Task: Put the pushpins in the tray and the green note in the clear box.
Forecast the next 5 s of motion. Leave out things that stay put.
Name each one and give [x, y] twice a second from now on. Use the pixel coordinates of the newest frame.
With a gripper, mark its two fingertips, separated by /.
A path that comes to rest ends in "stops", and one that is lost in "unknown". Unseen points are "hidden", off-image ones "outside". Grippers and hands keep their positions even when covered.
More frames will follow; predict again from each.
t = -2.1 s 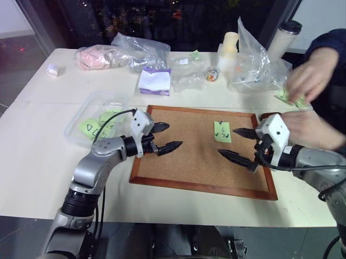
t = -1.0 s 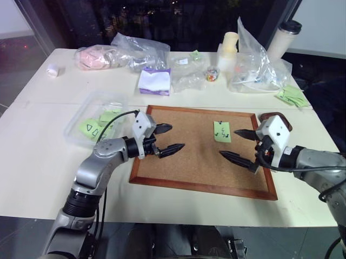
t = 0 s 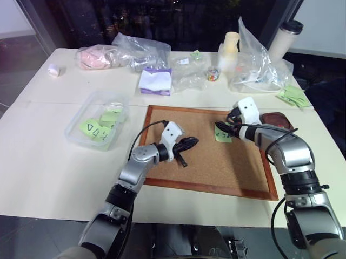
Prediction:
blue pushpin: [221, 123] hidden hidden hidden hidden hidden hidden [277, 122] [277, 122] [276, 121] hidden
right gripper: [218, 122]/[215, 123] [233, 118]/[229, 119] [252, 113]/[248, 115] [271, 108]/[268, 111] [274, 112]/[273, 119] [265, 117]/[264, 126] [249, 123]/[247, 129] [233, 128]/[229, 131] [228, 132]/[225, 134] [231, 133]/[227, 135] [251, 126]/[248, 127]

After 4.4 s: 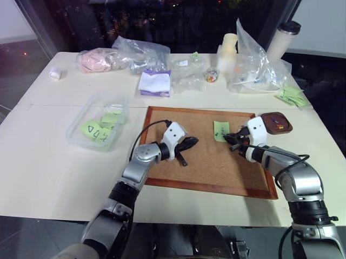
green note: [222, 132] [222, 132] [223, 132] [223, 131] [222, 131] [223, 131] [222, 131] [227, 122] [223, 128] [221, 132] [217, 132]
blue pushpin: [226, 137] hidden hidden hidden hidden [273, 120] stops
left gripper: [197, 139]/[198, 140] [198, 139]/[199, 140] [199, 139]/[200, 140] [198, 138]/[200, 140] [198, 138]/[199, 140] [198, 139]/[200, 140] [197, 138]/[198, 140] [198, 139]/[199, 140] [202, 130]/[204, 130] [212, 122]/[213, 123] [217, 123]/[215, 126]
right gripper: [227, 135]/[223, 137] [247, 127]/[244, 129] [267, 120]/[264, 121] [262, 120]/[254, 122] [247, 121]/[230, 123] [226, 125]/[209, 133] [217, 133]/[214, 135] [223, 123]/[220, 125] [218, 129]/[215, 131] [216, 133]/[213, 135] [213, 132]/[210, 134]

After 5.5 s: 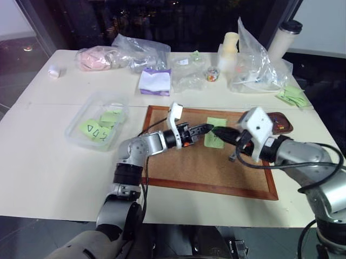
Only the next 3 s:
green note: [216, 133] [207, 136] [195, 139] [177, 132] [127, 97] [109, 116] [108, 117]
green pushpin: [214, 129] hidden hidden hidden hidden [281, 123] [279, 123]
left gripper: [214, 126]/[212, 128] [204, 128]/[206, 131] [191, 131]/[196, 134] [174, 123]/[179, 126] [121, 90]/[126, 91] [103, 103]/[117, 111] [130, 103]/[142, 119]
right gripper: [215, 128]/[211, 130] [249, 122]/[247, 124] [278, 119]/[275, 121] [277, 116]/[268, 118] [224, 118]/[211, 134] [218, 132]/[206, 152] [226, 137]/[214, 157]

